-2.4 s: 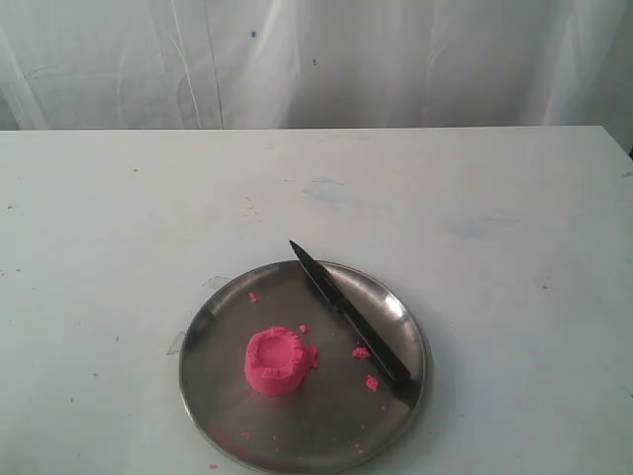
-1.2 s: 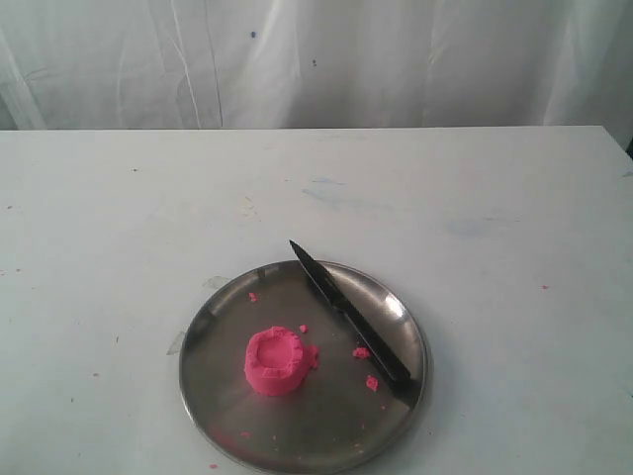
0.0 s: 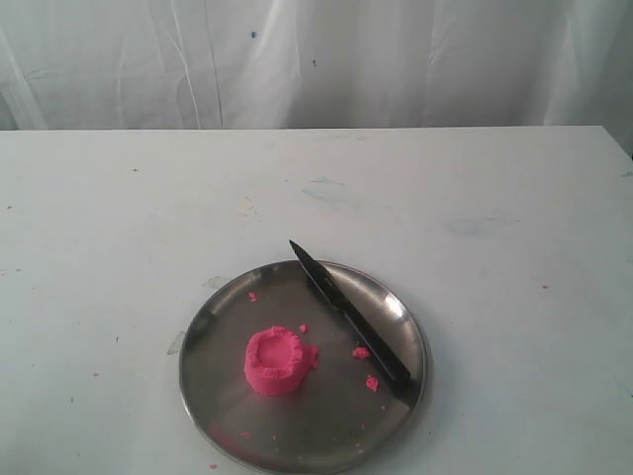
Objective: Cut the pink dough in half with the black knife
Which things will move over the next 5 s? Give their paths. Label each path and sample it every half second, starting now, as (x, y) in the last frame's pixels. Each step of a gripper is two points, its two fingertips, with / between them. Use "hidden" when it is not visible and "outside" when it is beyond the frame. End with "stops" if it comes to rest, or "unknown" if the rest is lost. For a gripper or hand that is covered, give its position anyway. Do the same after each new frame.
black knife: (351, 313) (351, 313) (351, 313) (351, 313) (350, 310) (346, 294) (369, 332) (376, 348) (390, 371) stops
robot's right gripper: outside outside (593, 163)/(593, 163) (387, 275)/(401, 267) (349, 332)/(376, 312) (353, 330)/(368, 320) (380, 367)/(396, 356) (381, 374)/(397, 363) (400, 411)/(417, 399) (394, 406)/(415, 392) (449, 299)/(466, 286)

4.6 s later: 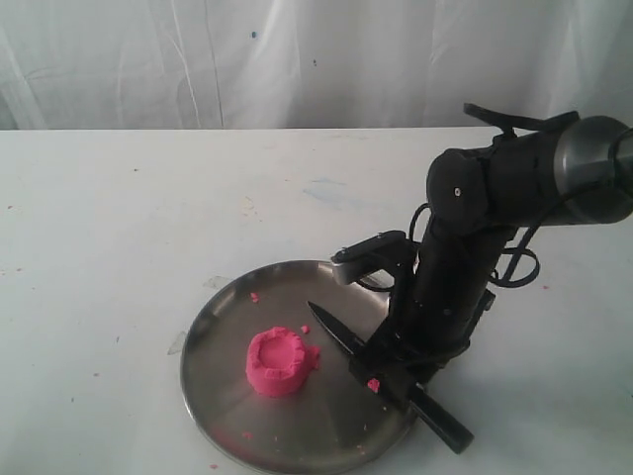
black knife: (390, 376) (390, 376) (390, 376) (390, 376) (390, 376) (390, 376) (390, 376) (394, 365) (401, 346) (408, 328) (405, 266)
robot's right gripper: (391, 397)/(412, 384) (510, 254)/(520, 247) (468, 319)/(468, 319) (414, 347)/(449, 338) (396, 349)/(431, 347) (415, 387)/(449, 390) (416, 429)/(448, 431) (414, 435)/(435, 436) (420, 439)/(429, 439) (435, 389)/(447, 390) (419, 308)/(434, 301)

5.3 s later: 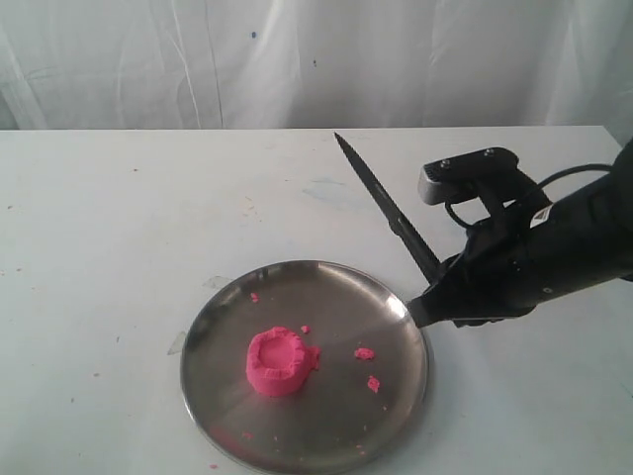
black knife: (404, 229) (407, 222) (408, 234) (406, 264) (401, 258) (399, 233) (403, 227) (403, 227) (403, 226) (403, 236) (397, 238)
pink dough: (278, 361) (278, 361) (278, 361) (278, 361) (278, 361) (278, 361) (278, 361) (288, 354) (303, 334) (310, 323) (310, 323)
robot's left gripper: outside outside outside (5, 218)/(10, 218) (131, 231)/(134, 233) (216, 291)/(219, 293) (261, 380)/(262, 384) (259, 398)/(260, 401) (286, 359)/(287, 362) (296, 311)/(297, 314) (131, 242)/(134, 243)
robot's right gripper: (425, 309)/(440, 302) (427, 295)/(442, 289) (427, 298)/(443, 292) (433, 336)/(449, 329) (427, 349)/(442, 342) (427, 289)/(443, 282) (429, 297)/(444, 290) (429, 302)/(445, 295) (429, 301)/(445, 294) (432, 310)/(447, 302) (426, 316)/(440, 308)

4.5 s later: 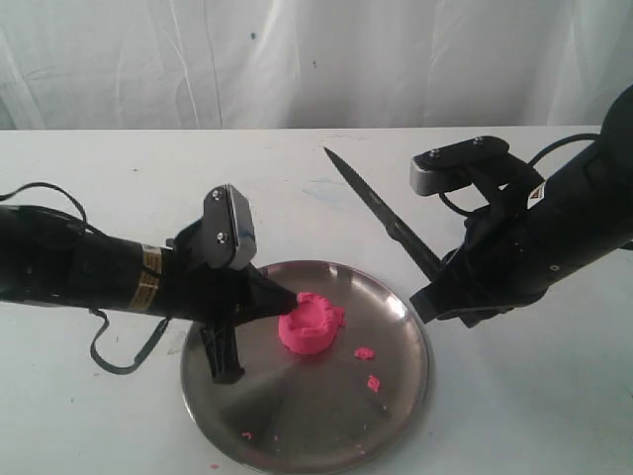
black knife: (403, 236) (397, 238) (383, 251) (349, 300) (349, 313) (350, 321) (350, 324) (348, 327) (346, 329) stops
robot's left gripper: (296, 311)/(297, 314) (131, 242)/(134, 243) (173, 333)/(175, 335) (220, 300)/(223, 301) (282, 270)/(285, 270) (298, 266)/(300, 266) (295, 265)/(298, 265) (287, 273)/(290, 273) (288, 274)/(291, 274) (284, 271)/(286, 271) (280, 285)/(283, 286)
robot's right gripper: (432, 310)/(447, 302) (426, 316)/(440, 308) (426, 319)/(440, 311) (404, 383)/(416, 370) (405, 397)/(417, 384) (405, 385)/(414, 370) (409, 379)/(419, 364) (408, 387)/(417, 372) (402, 392)/(413, 377) (403, 400)/(413, 386) (402, 399)/(413, 385)

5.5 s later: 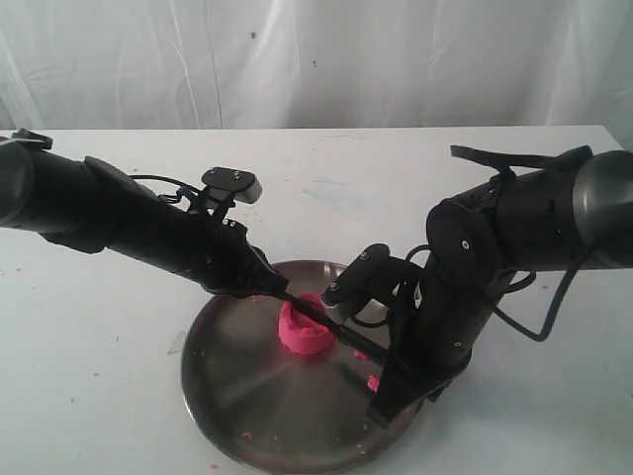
robot's left gripper: (280, 290)/(283, 291) (281, 289)/(283, 290) (270, 279)/(273, 279) (274, 288)/(277, 288) (273, 295)/(275, 296) (272, 297)/(275, 298) (282, 274)/(285, 275) (273, 274)/(276, 275) (273, 274)/(276, 275) (282, 278)/(284, 279) (288, 284)/(291, 285)
robot's right gripper: (402, 399)/(412, 385) (402, 399)/(412, 385) (402, 399)/(412, 385) (396, 402)/(407, 389) (395, 401)/(406, 388) (394, 401)/(405, 388) (394, 401)/(405, 387) (386, 394)/(398, 381) (386, 396)/(397, 383) (387, 401)/(398, 389) (386, 402)/(398, 389)

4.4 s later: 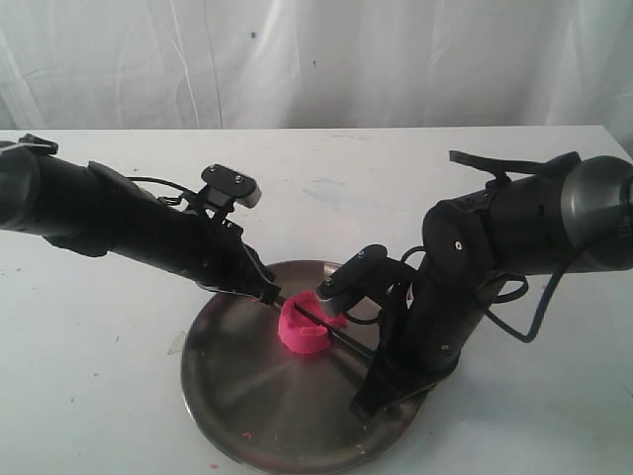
robot's left gripper: (270, 281)/(273, 282) (289, 281)/(292, 282) (289, 278)/(291, 279) (267, 302)/(269, 302) (267, 301)/(270, 302) (268, 275)/(271, 276) (279, 289)/(282, 289) (282, 293)/(285, 293) (260, 210)/(263, 211) (76, 139)/(80, 140) (52, 141)/(56, 141)

